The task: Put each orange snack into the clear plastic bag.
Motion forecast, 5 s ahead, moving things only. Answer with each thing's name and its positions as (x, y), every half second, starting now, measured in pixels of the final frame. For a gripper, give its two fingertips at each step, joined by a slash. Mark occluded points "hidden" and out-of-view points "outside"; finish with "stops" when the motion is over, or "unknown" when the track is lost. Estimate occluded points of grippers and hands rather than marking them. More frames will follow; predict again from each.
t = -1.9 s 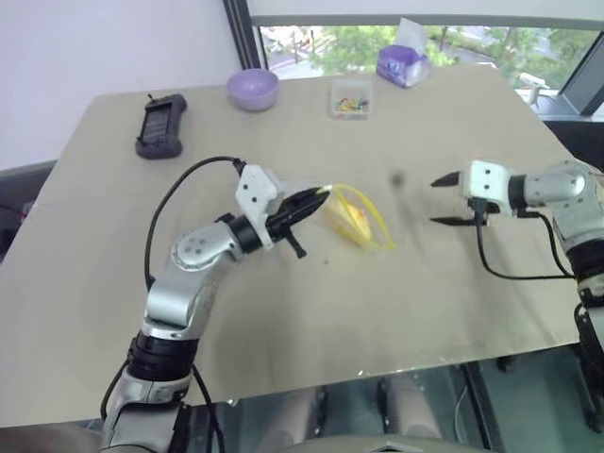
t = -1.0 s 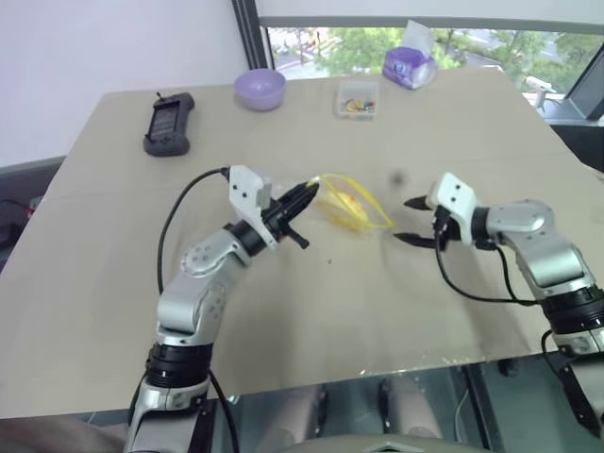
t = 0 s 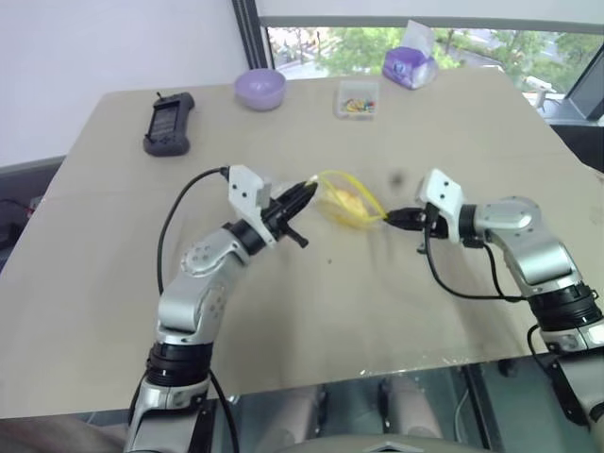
clear plastic bag with yellow zipper: (340, 199) (356, 187) (354, 166) (356, 192) (358, 217) (360, 226) (359, 224) (357, 221) (354, 222) (351, 223) (348, 223)
round orange snack: (346, 205) (360, 187) (360, 168) (365, 195) (371, 222) (374, 231) (372, 230) (369, 227) (367, 227) stops
left gripper: (314, 180)/(317, 183) (311, 166)/(314, 170) (310, 145)/(312, 149) (323, 182)/(325, 186) (336, 219)/(338, 223) (343, 237)/(346, 240) (341, 238)/(344, 242) (341, 236)/(343, 240) (339, 234)/(342, 237) stops
right gripper: (385, 215)/(383, 220) (419, 164)/(417, 170) (412, 117)/(411, 123) (391, 156)/(389, 177) (370, 195)/(366, 231) (356, 209)/(352, 248) (344, 217)/(342, 241) (340, 226)/(340, 234) (343, 222)/(344, 240) (342, 222)/(345, 244) (337, 220)/(339, 241)

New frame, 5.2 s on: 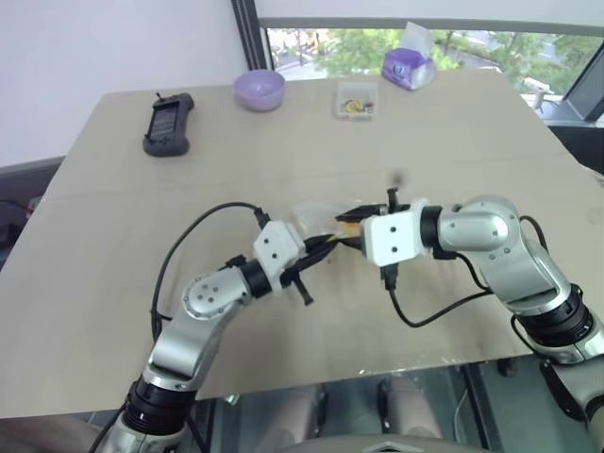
clear plastic bag with yellow zipper: (347, 223) (347, 223) (347, 223) (347, 223) (346, 223) (345, 223) (345, 223) (345, 222) (337, 214) (336, 222) (275, 259)
round orange snack: (363, 228) (363, 228) (363, 228) (363, 228) (362, 228) (361, 228) (362, 229) (362, 226) (348, 220) (347, 226) (289, 259)
left gripper: (336, 235)/(339, 241) (336, 235)/(339, 241) (336, 235)/(339, 241) (338, 236)/(340, 241) (339, 237)/(342, 242) (340, 237)/(343, 242) (337, 237)/(339, 243) (322, 233)/(324, 238) (298, 222)/(301, 226) (299, 220)/(311, 236) (215, 254)/(228, 271)
right gripper: (334, 218)/(336, 240) (335, 225)/(337, 238) (336, 229)/(337, 237) (338, 229)/(339, 236) (339, 228)/(340, 236) (339, 229)/(341, 236) (344, 231)/(346, 237) (361, 231)/(362, 236) (398, 226)/(399, 230) (400, 218)/(403, 244) (487, 220)/(476, 242)

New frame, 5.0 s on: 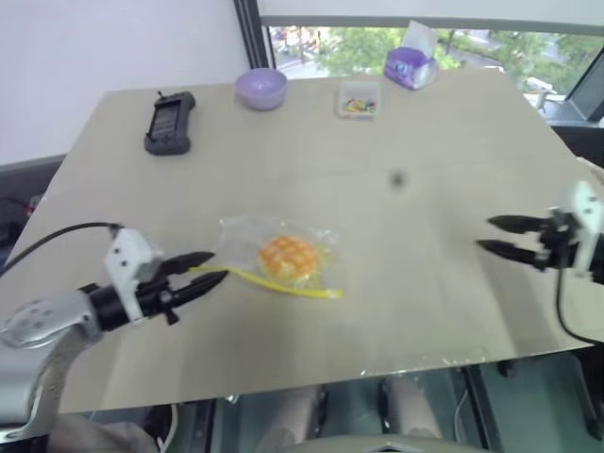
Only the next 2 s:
clear plastic bag with yellow zipper: (275, 259) (247, 264) (308, 243) (339, 240) (330, 258)
round orange snack: (289, 259) (264, 265) (323, 247) (348, 236) (343, 246)
left gripper: (215, 254)/(228, 271) (181, 263)/(197, 280) (277, 219)/(296, 231) (294, 113)/(305, 118) (240, 174)/(251, 182)
right gripper: (487, 220)/(476, 242) (527, 234)/(515, 256) (517, 215)/(505, 237) (510, 206)/(495, 228) (504, 215)/(490, 237)

